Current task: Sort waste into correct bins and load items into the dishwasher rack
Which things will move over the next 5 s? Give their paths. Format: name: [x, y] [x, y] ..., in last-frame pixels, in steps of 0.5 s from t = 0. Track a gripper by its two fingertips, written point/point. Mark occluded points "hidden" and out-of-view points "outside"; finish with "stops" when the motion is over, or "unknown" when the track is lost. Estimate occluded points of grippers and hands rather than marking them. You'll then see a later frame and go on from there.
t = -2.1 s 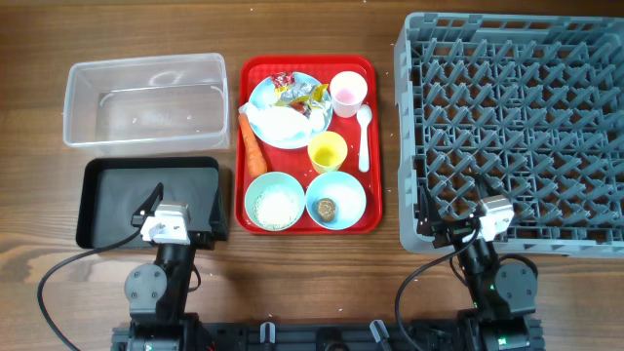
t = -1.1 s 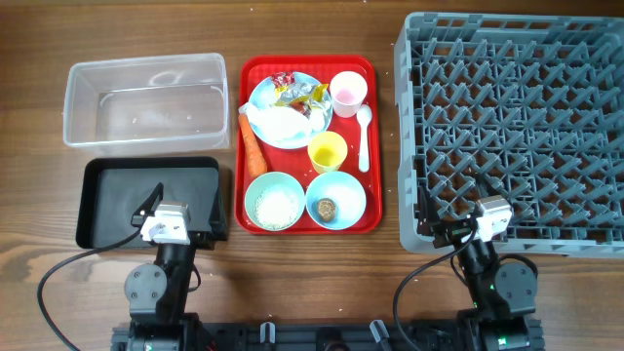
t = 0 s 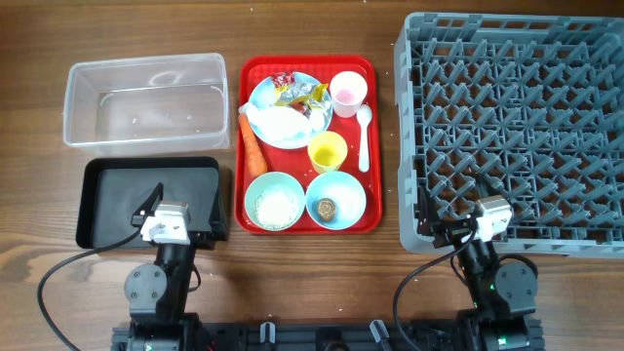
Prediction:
robot's left gripper: [162, 184]/[215, 188] [162, 184]/[215, 188] [162, 184]/[215, 188] [167, 183]/[220, 189] [143, 142]/[204, 148] [199, 109]/[246, 110] [268, 153]/[284, 154] [265, 156]/[276, 155] [238, 141]/[255, 135] [241, 152]/[258, 147] [247, 157]/[265, 153]

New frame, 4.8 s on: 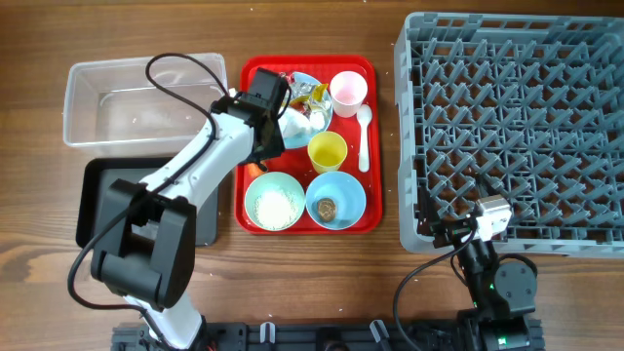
orange carrot: [252, 146] [252, 146] [252, 146] hidden hidden hidden [177, 165] [121, 207] [124, 210] [127, 214] [128, 215]
robot's left gripper: [247, 152]/[266, 148] [247, 156]/[266, 153] [249, 157]/[264, 155] [250, 162]/[261, 160] [248, 159]/[260, 157] [241, 147]/[255, 145] [173, 173]/[185, 165] [121, 217]/[127, 204] [132, 230]/[146, 200] [119, 178]/[140, 150] [297, 142]/[327, 146]

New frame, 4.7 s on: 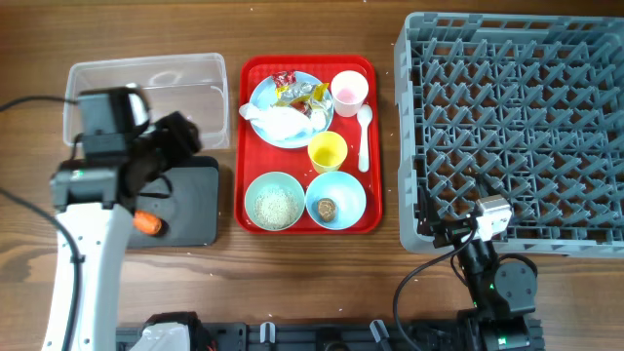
robot's left gripper: [165, 146]/[196, 128] [328, 175]/[352, 183] [285, 192]/[310, 201] [265, 206]/[291, 218] [267, 207]/[306, 228] [273, 209]/[303, 226] [276, 210]/[302, 227] [280, 205]/[305, 221] [285, 212]/[299, 221] [290, 215]/[303, 225] [293, 217]/[301, 223]

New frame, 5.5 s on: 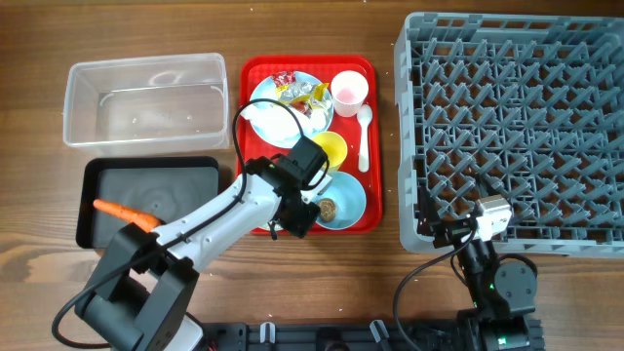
mint green bowl: [274, 201] [274, 201] [272, 201] [271, 199] [271, 197] [256, 184] [197, 165] [156, 171] [153, 176] stops
white rice: [275, 208] [275, 208] [273, 208] [272, 206] [272, 204] [257, 192] [208, 172] hidden [152, 202] [159, 207] [158, 205]
robot's left gripper: [293, 217]/[302, 223] [293, 216]/[303, 223] [293, 216]/[303, 223] [295, 219]/[296, 219] [291, 218]/[291, 219] [285, 201]/[285, 201] [219, 159]/[219, 159] [169, 155]/[169, 155] [153, 172]/[153, 172] stops

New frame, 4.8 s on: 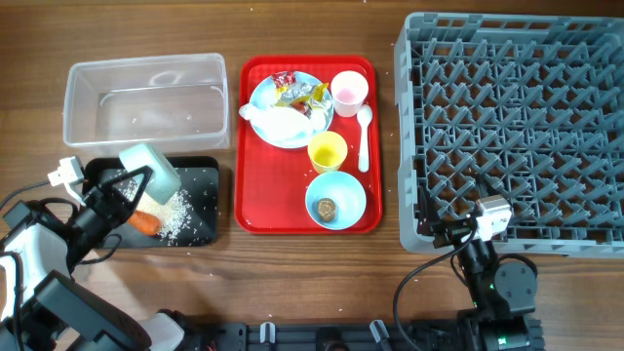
mint green bowl: [150, 173] [150, 173] [176, 159] [209, 143] [241, 145] [261, 168] [262, 177] stops
robot's left gripper: [150, 170]/[150, 170] [152, 171]/[152, 171] [150, 168]/[150, 168] [162, 114]/[162, 114] [274, 141]/[274, 141] [288, 176]/[289, 176] [278, 181]/[296, 184] [306, 150]/[343, 171] [349, 159]/[371, 178] [331, 195]/[354, 208] [325, 200]/[347, 212]

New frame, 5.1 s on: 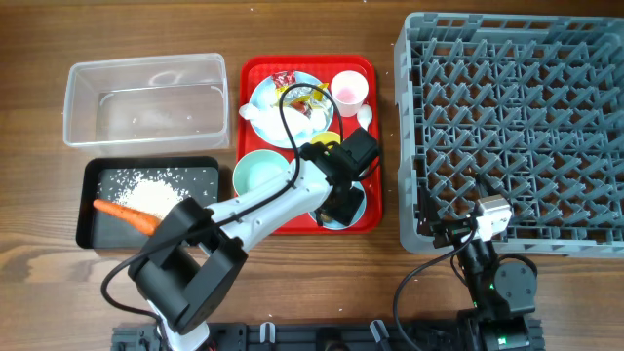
round brown food piece: [327, 209] [327, 209] [327, 209] hidden hidden hidden hidden [189, 222] [188, 223] [187, 224] hidden
robot's left gripper: [325, 200]/[347, 212] [320, 198]/[342, 210] [318, 203]/[337, 215] [323, 202]/[334, 208] [332, 180]/[342, 185] [220, 143]/[231, 143] [167, 165]/[176, 162] [178, 191]/[198, 182] [185, 167]/[203, 158] [263, 87]/[291, 86] [272, 83]/[300, 82]

